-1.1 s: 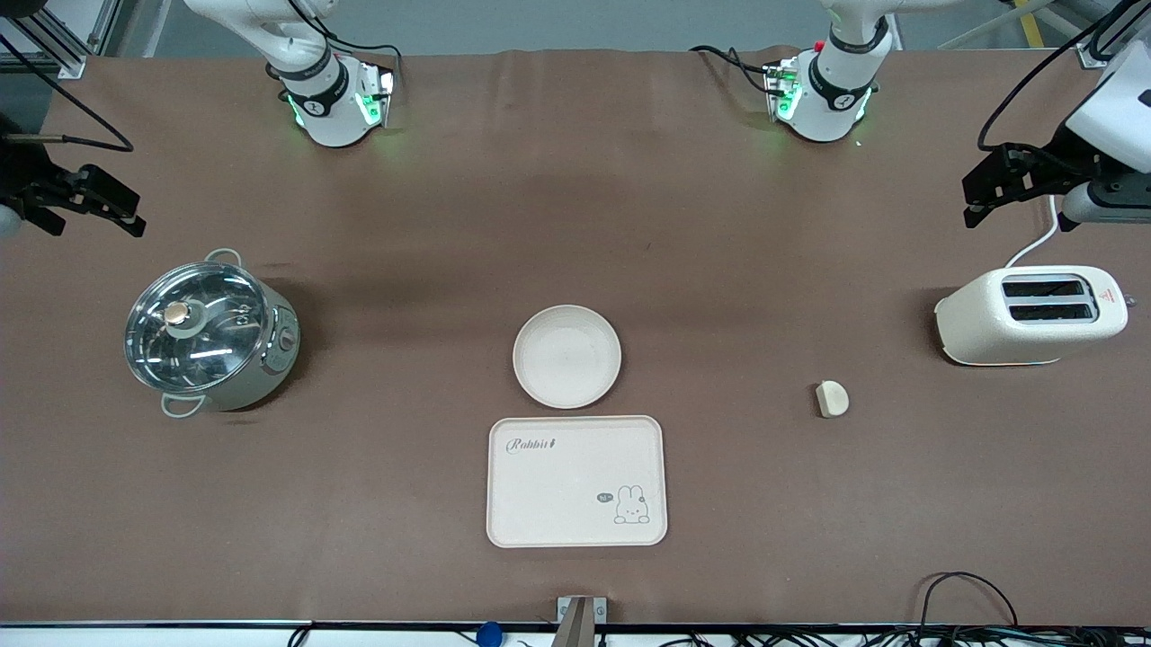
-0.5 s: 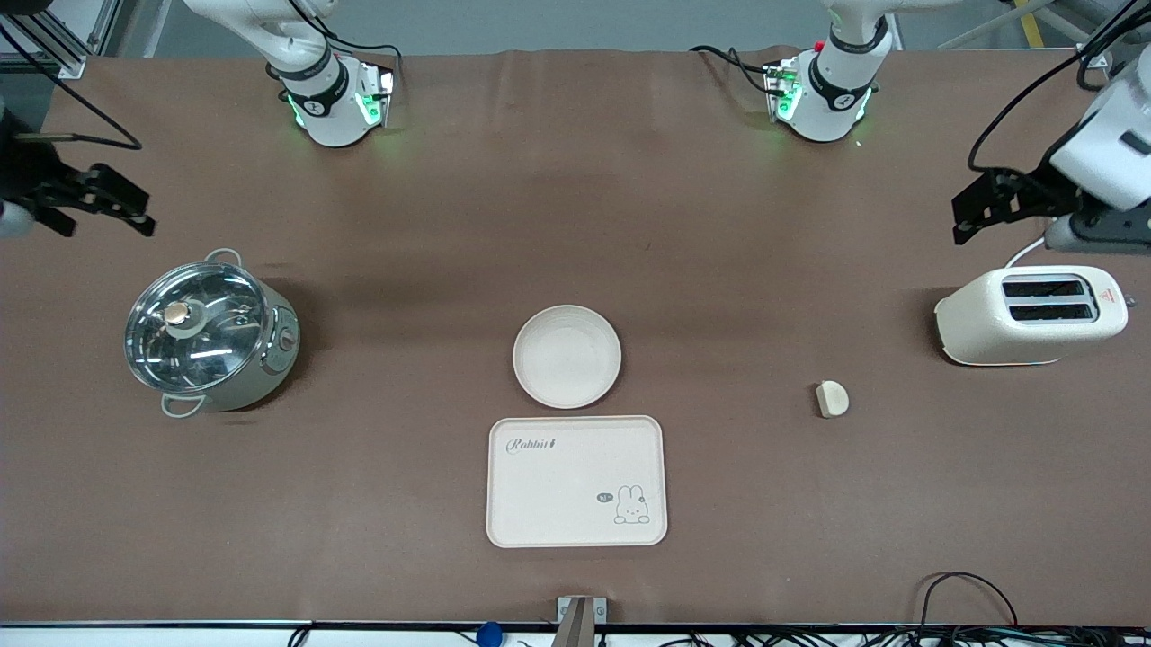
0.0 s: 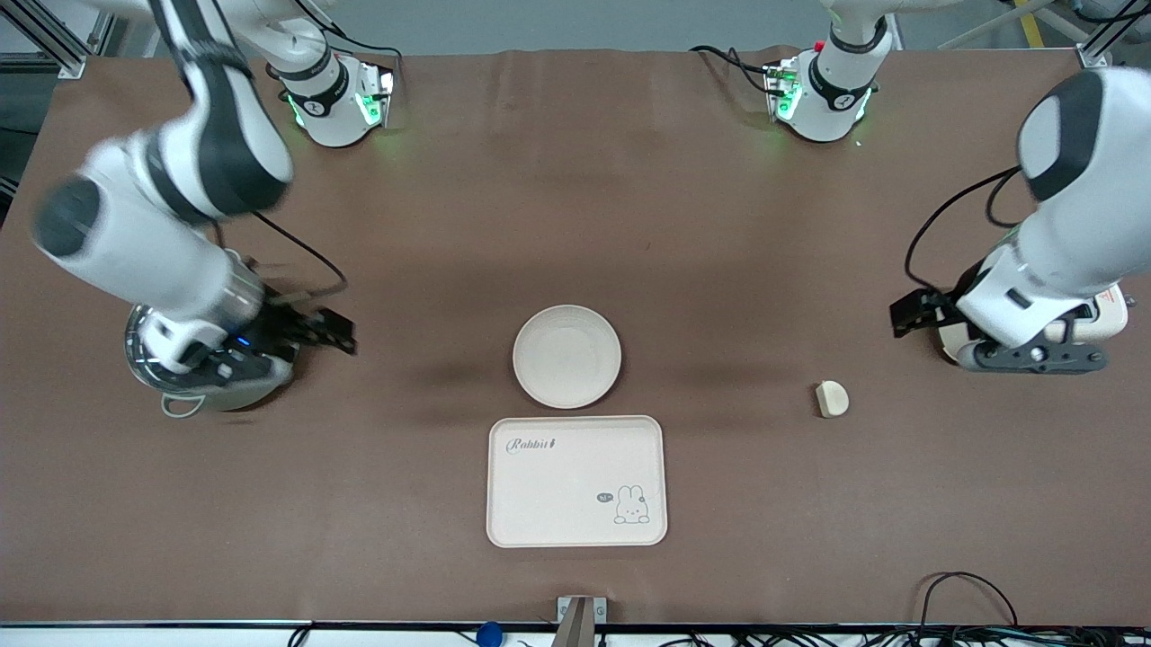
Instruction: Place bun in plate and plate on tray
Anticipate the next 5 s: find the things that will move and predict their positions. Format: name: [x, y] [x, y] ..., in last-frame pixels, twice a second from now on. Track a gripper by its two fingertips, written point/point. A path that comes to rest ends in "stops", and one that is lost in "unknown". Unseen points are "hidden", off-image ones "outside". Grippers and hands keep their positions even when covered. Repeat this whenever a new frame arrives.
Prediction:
round cream plate: [567, 356] [567, 356] [567, 356] [568, 357] [572, 363] [575, 370] [579, 377] [579, 398] [574, 439] [568, 480] [569, 490]
small pale bun: [831, 399] [831, 399] [831, 399] [824, 399] [783, 395] [713, 386] [643, 377] [600, 388] [600, 429] [599, 469] [602, 481]
robot's left gripper: [897, 332]/[965, 334] [837, 379]/[890, 378] [816, 404]/[862, 403] [818, 406]/[840, 406] [767, 406]/[780, 404] [646, 375]/[659, 369] [597, 360]/[612, 352] [593, 392]/[634, 369] [712, 410]/[765, 389] [865, 359]/[936, 346] [946, 277]/[1025, 272]
robot's right gripper: [297, 357]/[352, 349] [449, 369]/[498, 367] [489, 363]/[533, 360] [509, 363]/[519, 362] [525, 361]/[527, 361] [531, 362]/[533, 362] [530, 363]/[532, 363] [526, 396]/[528, 397] [521, 451]/[523, 452] [516, 478]/[518, 479] [524, 466]/[525, 467]

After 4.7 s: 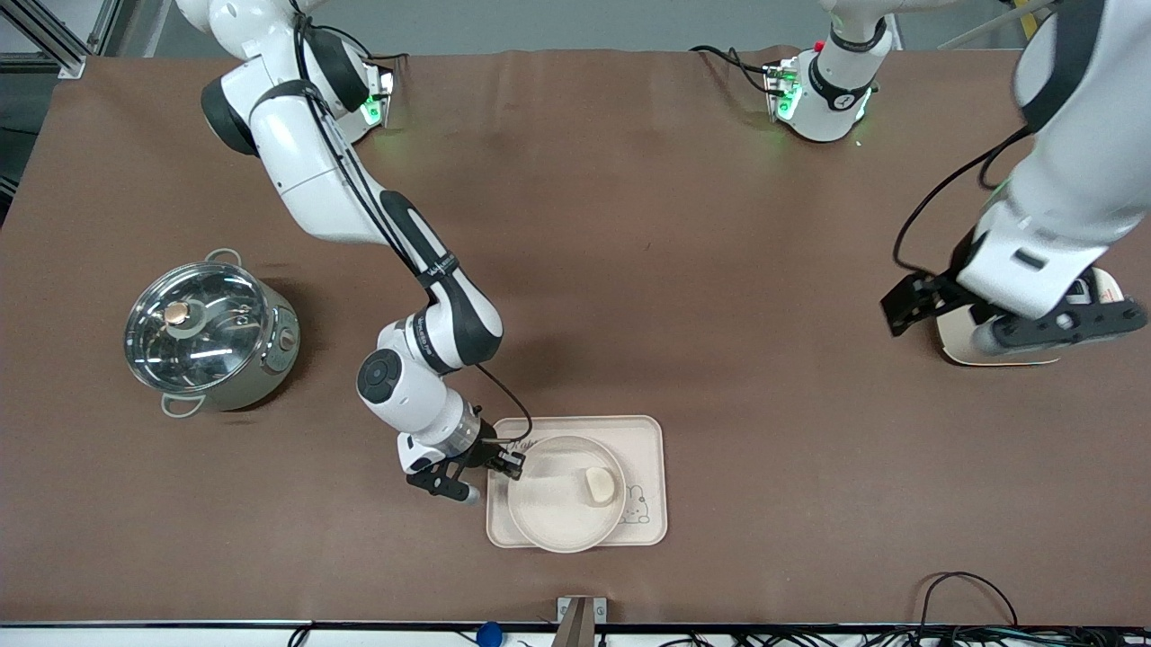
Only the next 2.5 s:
robot's left gripper: [896, 329]/[970, 319] [967, 250]/[1051, 249] [1000, 203]/[1082, 205] [998, 198]/[1080, 200] [997, 199]/[1078, 202] [977, 205]/[1058, 210]
robot's right gripper: [516, 476]/[518, 476] [527, 462]/[530, 463] [502, 451]/[536, 460] [418, 458]/[465, 470] [279, 397]/[335, 411] [136, 285]/[198, 290]

